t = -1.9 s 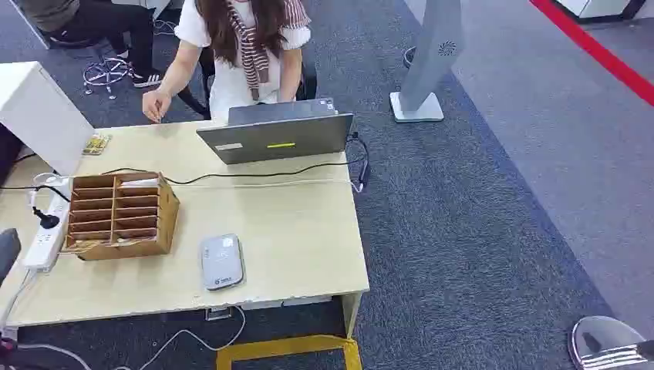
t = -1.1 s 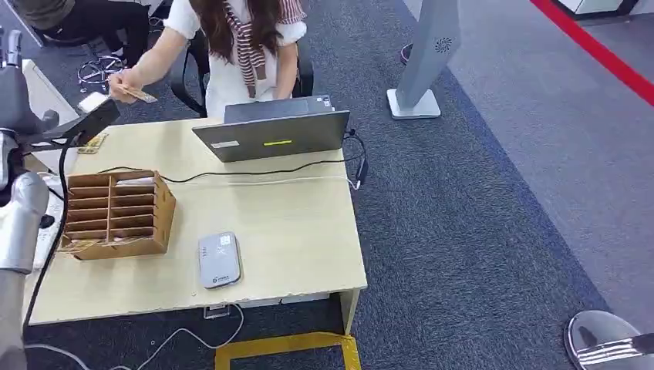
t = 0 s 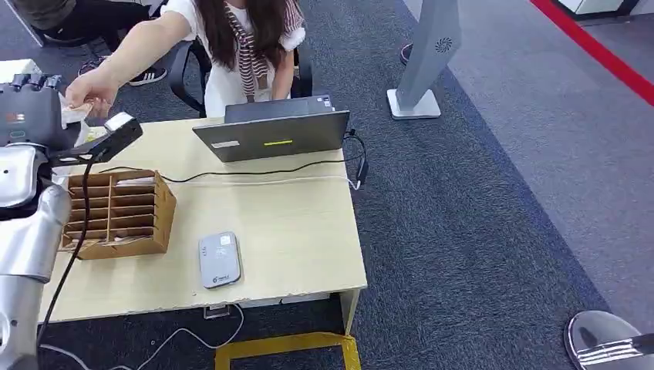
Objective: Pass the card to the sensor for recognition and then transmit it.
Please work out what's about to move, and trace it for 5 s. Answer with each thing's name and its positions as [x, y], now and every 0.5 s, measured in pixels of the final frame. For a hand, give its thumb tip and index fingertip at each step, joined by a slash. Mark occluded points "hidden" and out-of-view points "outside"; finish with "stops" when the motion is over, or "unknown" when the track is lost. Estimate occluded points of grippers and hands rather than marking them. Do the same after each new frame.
tan printed card: [74, 111] [80, 106] [151, 146] [190, 184] [205, 215] [212, 237] [213, 245] [216, 245] [222, 241] [163, 127] [114, 101]
left robot hand: [75, 122]/[54, 80] [79, 111]/[73, 95] [145, 149]/[146, 138] [186, 187]/[187, 176] [202, 216]/[206, 205] [208, 239]/[213, 226] [210, 247]/[215, 234] [215, 248]/[219, 236] [222, 245]/[224, 235] [157, 130]/[156, 119] [110, 107]/[106, 91]
human hand on the left: [72, 103]/[82, 110] [80, 99]/[89, 111] [169, 19]/[177, 23] outside [212, 3]/[219, 7] [258, 44]/[265, 52] outside outside [205, 2]/[200, 0] [194, 32]/[200, 40] [134, 50]/[138, 59]

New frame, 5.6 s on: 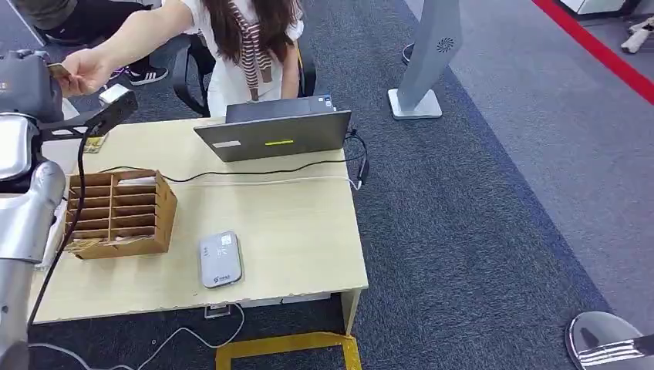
tan printed card: [54, 71] [82, 82] [97, 74] [125, 71] [161, 118] [120, 132] [93, 140] stops
left robot hand: [53, 79]/[45, 58] [81, 99]/[49, 14] [131, 154]/[104, 78] [134, 232]/[127, 167] [129, 248]/[122, 185] [137, 262]/[131, 200] [119, 262]/[105, 202] [118, 262]/[103, 202] [129, 257]/[111, 198] [128, 253]/[115, 214] [126, 248]/[118, 224]
human hand on the left: [61, 72]/[63, 82] [74, 77]/[77, 89] [82, 72]/[90, 82] [110, 67]/[114, 77] [154, 111]/[146, 119] [119, 120]/[105, 122] [103, 123]/[91, 123] [219, 97]/[216, 105] [274, 100]/[275, 109] stops
human hand on the right: outside outside outside outside outside outside outside [243, 100]/[246, 106] [273, 96]/[273, 103] outside outside

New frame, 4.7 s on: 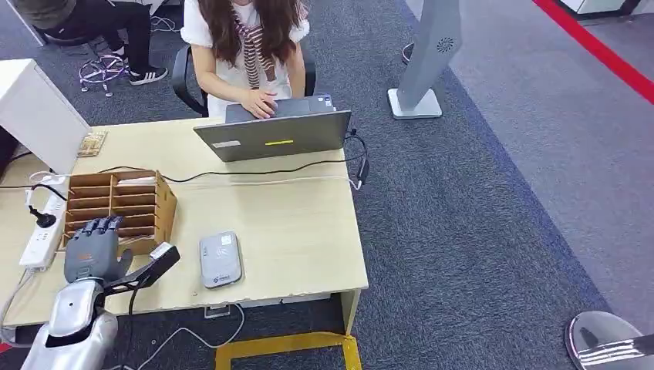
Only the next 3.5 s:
tan printed card: [131, 241] [131, 239] [129, 228] [96, 167] [68, 112] [59, 87] [72, 94] [85, 119]
left robot hand: [128, 251]/[116, 220] [126, 246]/[119, 226] [121, 232]/[116, 219] [83, 170]/[81, 157] [56, 116]/[52, 100] [53, 94]/[44, 74] [47, 114]/[18, 95] outside
human hand on the left: [274, 96]/[275, 106] [273, 95]/[275, 106] [277, 97]/[282, 108] [247, 83]/[251, 103] [158, 80]/[160, 100] [70, 90]/[70, 100] [71, 91]/[67, 98] [83, 108]/[75, 110]

